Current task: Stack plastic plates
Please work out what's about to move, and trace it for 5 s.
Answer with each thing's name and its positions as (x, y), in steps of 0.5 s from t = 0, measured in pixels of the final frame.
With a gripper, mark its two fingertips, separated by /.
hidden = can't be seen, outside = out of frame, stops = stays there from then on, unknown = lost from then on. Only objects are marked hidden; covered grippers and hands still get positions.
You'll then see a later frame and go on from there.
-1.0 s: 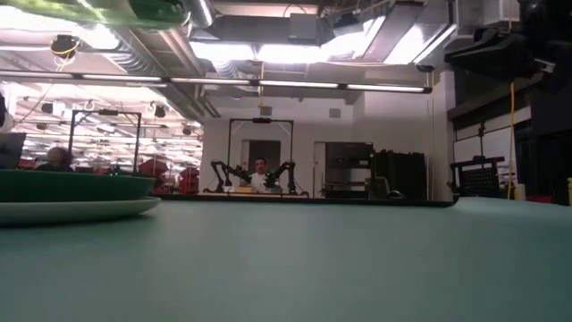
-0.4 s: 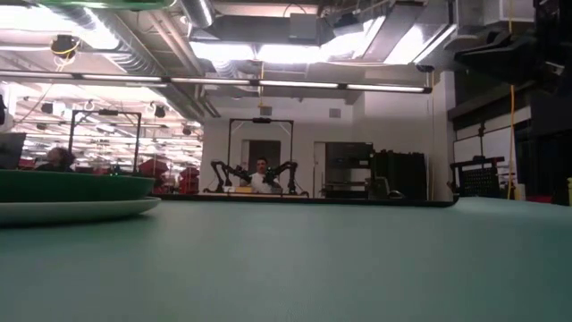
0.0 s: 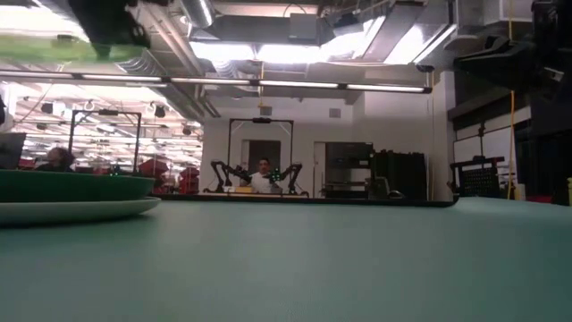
translucent green plastic plate: (55, 46) (30, 129) (29, 163) (33, 175) hidden hidden hidden hidden hidden hidden hidden
robot's left gripper: (103, 53)/(103, 53) (70, 124)/(70, 124) (72, 154)/(72, 154) (64, 167)/(64, 167) (67, 168)/(61, 166) (83, 156)/(78, 152) (133, 94)/(129, 88) (152, 25)/(149, 20) outside (141, 17)/(138, 12) (144, 51)/(141, 47)
robot's right gripper: (462, 61)/(457, 59) (457, 74)/(452, 71) (455, 80)/(450, 77) stops

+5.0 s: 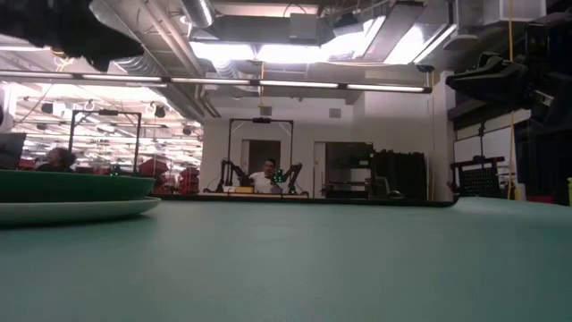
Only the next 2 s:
robot's left gripper: (144, 51)/(141, 47) (155, 79)/(152, 75) (156, 84)/(153, 81) (155, 94)/(155, 94) (156, 95)/(156, 95)

